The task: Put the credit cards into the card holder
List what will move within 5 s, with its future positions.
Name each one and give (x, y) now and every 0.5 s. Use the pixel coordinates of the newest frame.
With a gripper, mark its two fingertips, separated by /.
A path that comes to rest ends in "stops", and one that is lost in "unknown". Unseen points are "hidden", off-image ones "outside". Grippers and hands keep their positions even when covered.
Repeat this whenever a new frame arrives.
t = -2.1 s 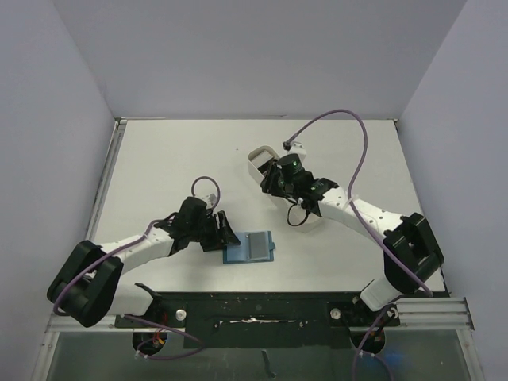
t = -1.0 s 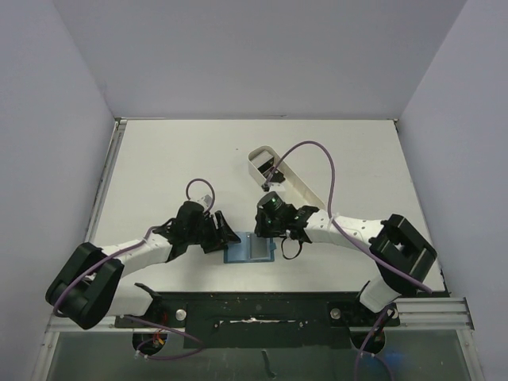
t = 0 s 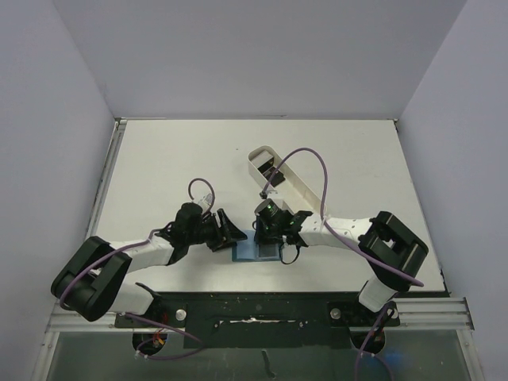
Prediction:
robot's left gripper: (238, 242)/(246, 237) (242, 241)/(247, 237) (246, 241)/(247, 240) (244, 243)/(244, 243) (239, 244)/(241, 243) (242, 242)/(248, 238) (245, 242)/(251, 239) (247, 244)/(252, 240) (253, 245)/(258, 241) (257, 242)/(259, 241) (263, 240)/(263, 240)
robot's right gripper: (256, 240)/(257, 240) (256, 241)/(258, 241) (257, 242)/(258, 242) (260, 241)/(262, 241) (267, 237)/(272, 237) (276, 241)/(281, 241) stops

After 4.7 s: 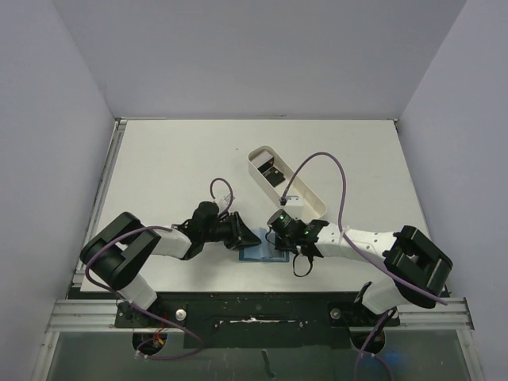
black credit card: (267, 166) (267, 166) (267, 166) (267, 166) (267, 166) (267, 166) (267, 166) (267, 165) (268, 164) (271, 165) (277, 180)
robot's left gripper: (259, 243)/(261, 242) (263, 242)/(263, 242) (255, 240)/(255, 240) (239, 242)/(243, 240) (236, 233)/(244, 232) (226, 230)/(236, 231) (223, 232)/(234, 233) (223, 232)/(234, 233) (223, 233)/(234, 233) (226, 232)/(236, 231) (237, 220)/(245, 217)
robot's right gripper: (278, 243)/(281, 243) (280, 236)/(284, 236) (280, 224)/(286, 224) (281, 175)/(292, 179) (267, 158)/(276, 164) (264, 156)/(271, 164) (265, 157)/(268, 160) (267, 159)/(267, 159) (270, 159)/(270, 159) (275, 159)/(275, 159) (285, 175)/(285, 175)

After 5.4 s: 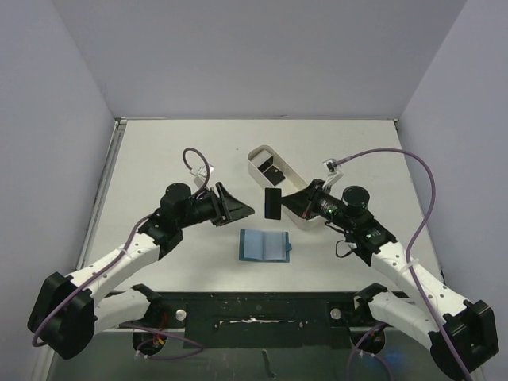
black credit card: (273, 203) (267, 210) (261, 216) (259, 228) (259, 242) (259, 246) stops
robot's left gripper: (248, 213)/(253, 210) (255, 210)/(255, 210) (254, 212)/(254, 212) (254, 226)/(254, 226) (255, 239)/(255, 239) (255, 243)/(255, 243) (253, 244)/(253, 244) (252, 246)/(252, 246) (255, 245)/(255, 245) stops
robot's right gripper: (280, 200)/(280, 200) (269, 206)/(269, 206) (272, 212)/(277, 213) (281, 230)/(288, 232) (279, 240)/(286, 240) (283, 245)/(288, 245) stops

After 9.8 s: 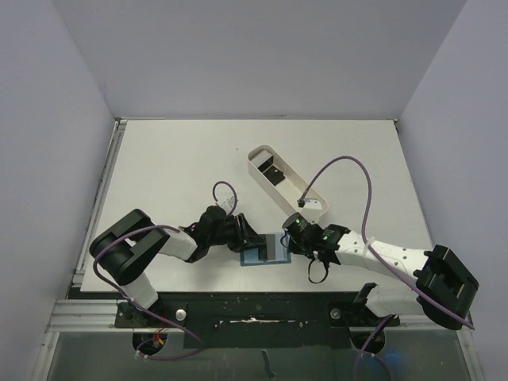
robot's left gripper: (260, 245)/(264, 242) (262, 245)/(267, 243) (267, 245)/(271, 243) (268, 247)/(272, 244) (259, 233)/(268, 232) (262, 184)/(272, 186) (256, 164)/(265, 169) (257, 158)/(267, 165) (256, 159)/(265, 166) (258, 160)/(260, 162) (261, 160)/(261, 160)
robot's right gripper: (292, 244)/(295, 245) (295, 251)/(297, 251) (291, 251)/(293, 251) (292, 251)/(296, 251) (292, 242)/(298, 243) (297, 232)/(305, 232) stops

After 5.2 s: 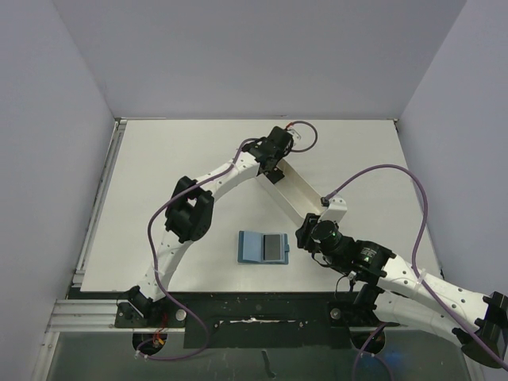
white oblong tray: (289, 187) (289, 187) (289, 186) (288, 185) (287, 183) (284, 181) (282, 179) (280, 175) stops
black credit card with chip: (274, 175) (274, 175) (273, 174) (273, 173) (272, 171) (270, 170) (269, 169) hidden hidden (266, 164) (266, 163)
robot's left gripper: (262, 158)/(262, 158) (265, 159)/(265, 159) (261, 156)/(261, 156) (259, 157)/(260, 159) (254, 154)/(259, 159) (255, 154)/(257, 156) (256, 154)/(257, 155) (255, 152)/(256, 153) (257, 153)/(257, 153) (263, 150)/(263, 150) (264, 142)/(264, 142)

